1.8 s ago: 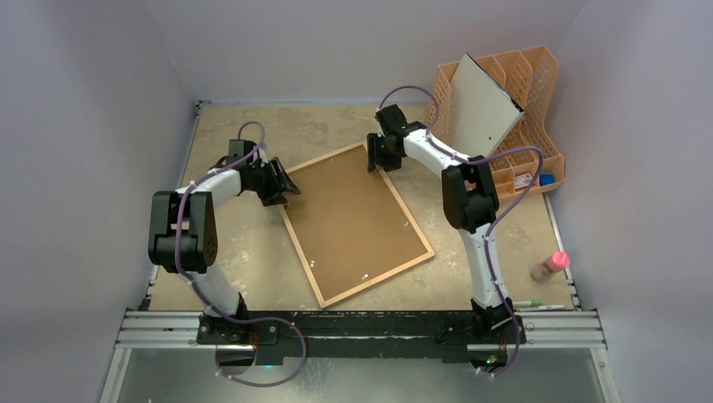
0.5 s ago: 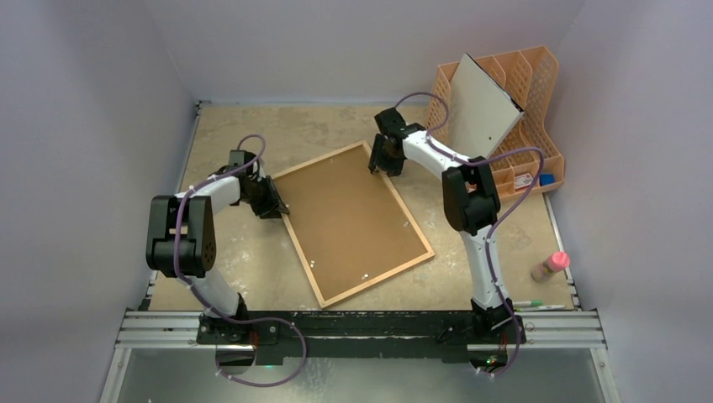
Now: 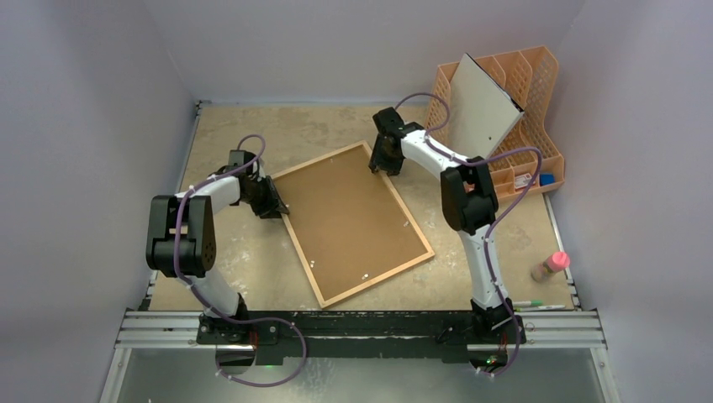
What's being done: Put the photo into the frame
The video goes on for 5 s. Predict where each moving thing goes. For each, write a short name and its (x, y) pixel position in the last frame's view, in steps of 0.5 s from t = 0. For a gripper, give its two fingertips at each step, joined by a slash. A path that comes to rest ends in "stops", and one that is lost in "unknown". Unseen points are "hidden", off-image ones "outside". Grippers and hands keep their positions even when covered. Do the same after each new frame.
wooden picture frame: (348, 219) (348, 219) (348, 219) (345, 216) (337, 207) (330, 199) (330, 199) (330, 199) (331, 200) (338, 204) (350, 197)
robot's left gripper: (283, 214)/(288, 211) (283, 214)/(288, 211) (283, 214)/(288, 211) (282, 214)/(294, 207) (287, 179)/(297, 171) (284, 162)/(297, 153) (246, 177)/(264, 165) (252, 239)/(271, 225) (258, 255)/(277, 240) (263, 238)/(279, 223) (272, 195)/(282, 185)
robot's right gripper: (373, 172)/(386, 176) (374, 172)/(384, 175) (372, 170)/(384, 174) (365, 171)/(381, 174) (375, 173)/(390, 175) (375, 185)/(393, 188) (367, 136)/(389, 138) (366, 142)/(385, 144) (365, 144)/(384, 146) (385, 165)/(403, 166) (408, 184)/(429, 188)

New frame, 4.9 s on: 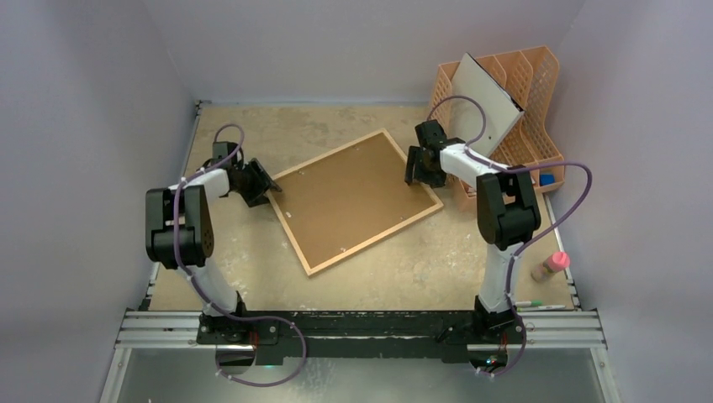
robot's left gripper: (271, 199)/(281, 189) (270, 189)/(279, 180) (271, 194)/(273, 193) (272, 194)/(273, 194) (272, 195)/(273, 194) (272, 195)/(273, 194) (272, 195)/(273, 194) (266, 173)/(275, 166) (271, 167)/(284, 161) (283, 170)/(289, 168) (284, 193)/(289, 190)
robot's right gripper: (408, 184)/(428, 186) (372, 169)/(393, 172) (307, 186)/(314, 186) (295, 204)/(299, 205) (284, 206)/(288, 207) (279, 208)/(282, 209) (282, 205)/(287, 206) (306, 165)/(314, 167) (311, 166)/(321, 170) (309, 169)/(317, 173) (306, 178)/(313, 181)

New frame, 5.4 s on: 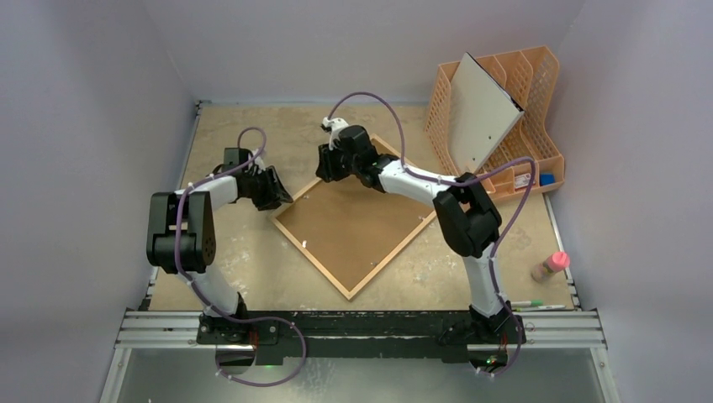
robot's right gripper: (316, 175)/(324, 171) (300, 204)/(307, 196) (308, 197)/(314, 190) (306, 198)/(312, 191) (306, 195)/(310, 189) (306, 194)/(308, 193) (318, 186)/(319, 186) (309, 199)/(315, 193) (303, 200)/(309, 192) (304, 195)/(307, 191) (303, 194)/(305, 192)

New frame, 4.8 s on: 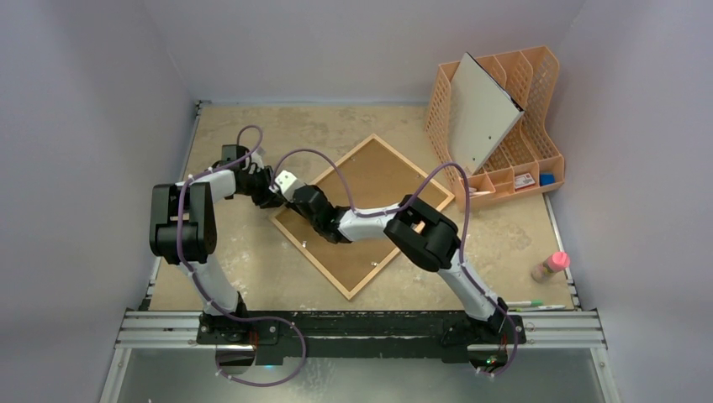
wooden picture frame: (362, 212) (362, 212) (362, 212) (362, 212) (362, 212) (362, 212) (351, 203) (349, 196) stops
robot's left gripper: (286, 205)/(291, 201) (287, 204)/(292, 201) (287, 204)/(292, 201) (287, 202)/(292, 198) (294, 193)/(305, 186) (307, 184)/(317, 178) (295, 190)/(303, 186) (296, 219)/(302, 216) (280, 210)/(292, 203) (241, 209)/(256, 198) (233, 232)/(247, 219)
robot's right gripper: (304, 194)/(306, 192) (304, 192)/(305, 191) (312, 185)/(312, 185) (321, 173)/(325, 172) (388, 173)/(409, 179) (413, 224)/(434, 233) (405, 206)/(415, 209) (387, 161)/(400, 163) (385, 159)/(407, 161) (279, 197)/(302, 191) (293, 218)/(305, 214)

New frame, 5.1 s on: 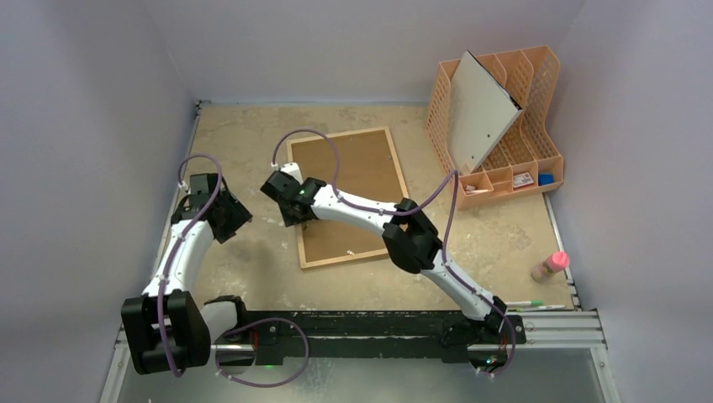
wooden picture frame: (350, 196) (350, 196) (344, 183) (338, 170) (337, 169) (336, 168) (328, 158) (300, 145) (304, 144) (326, 145) (336, 146)
robot's left gripper: (234, 232)/(249, 219) (244, 236)/(258, 223) (264, 223)/(276, 211) (274, 217)/(285, 205) (286, 201)/(295, 190) (302, 201)/(305, 197) (290, 178)/(295, 175) (262, 149)/(270, 146) (275, 143)/(284, 144) (310, 152)/(319, 155) (317, 151)/(326, 154)
robot's right gripper: (293, 220)/(304, 216) (298, 219)/(298, 219) (291, 193)/(292, 192) (290, 175)/(291, 175) (290, 175)/(290, 175) (289, 175)/(289, 175) (314, 122)/(339, 129) (348, 133)/(375, 140) (334, 127)/(356, 138) (333, 119)/(354, 133) (343, 98)/(363, 114)

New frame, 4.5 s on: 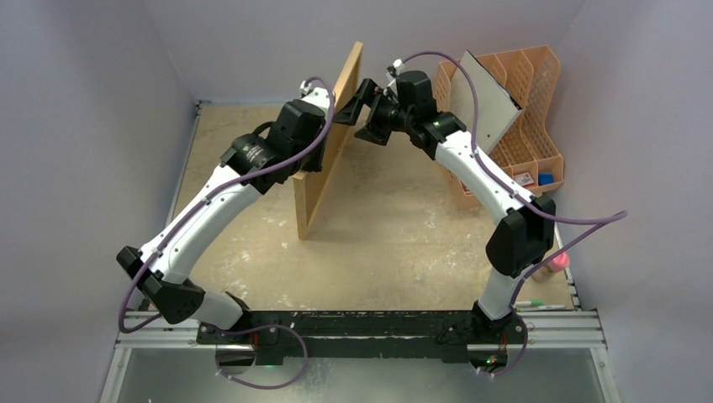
wooden picture frame: (328, 145) (336, 146) (345, 147) (352, 153) (350, 169) (335, 195) (333, 204) stops
robot's left gripper: (311, 152)/(320, 155) (318, 151)/(327, 154) (325, 151)/(336, 154) (350, 163)/(372, 174) (332, 150)/(357, 152) (266, 189)/(289, 180) (258, 214)/(280, 202) (266, 168)/(286, 159) (289, 127)/(307, 121) (301, 133)/(317, 129) (297, 148)/(312, 146)
robot's right gripper: (333, 118)/(355, 133) (343, 97)/(363, 112) (335, 107)/(358, 120) (362, 118)/(374, 125) (379, 155)/(385, 158) (370, 185)/(375, 188) (367, 188)/(379, 191) (382, 186)/(402, 191) (353, 257)/(365, 250) (349, 297)/(362, 286) (353, 281)/(371, 272)

